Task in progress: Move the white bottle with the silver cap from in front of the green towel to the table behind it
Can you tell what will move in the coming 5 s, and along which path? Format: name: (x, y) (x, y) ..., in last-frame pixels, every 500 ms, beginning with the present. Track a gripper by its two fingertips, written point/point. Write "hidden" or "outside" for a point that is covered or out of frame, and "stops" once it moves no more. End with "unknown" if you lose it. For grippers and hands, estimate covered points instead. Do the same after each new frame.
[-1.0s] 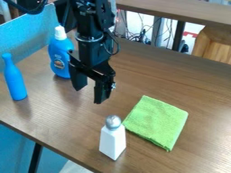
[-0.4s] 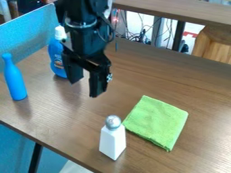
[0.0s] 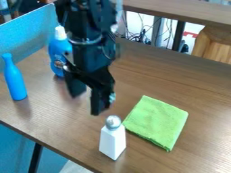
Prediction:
white bottle with silver cap: (113, 138) (113, 138) (114, 138) (114, 139) (119, 128) (132, 104) (139, 86) (137, 76) (132, 73) (129, 75) (127, 76)
black robot gripper: (78, 95)/(98, 113) (88, 106)/(108, 126) (98, 118)/(119, 140) (99, 125)/(119, 145) (105, 118)/(122, 132) (119, 95)/(135, 106) (127, 79)/(142, 88) (126, 70)/(140, 77) (122, 67)/(136, 74) (114, 65)/(131, 73) (107, 64)/(126, 72)

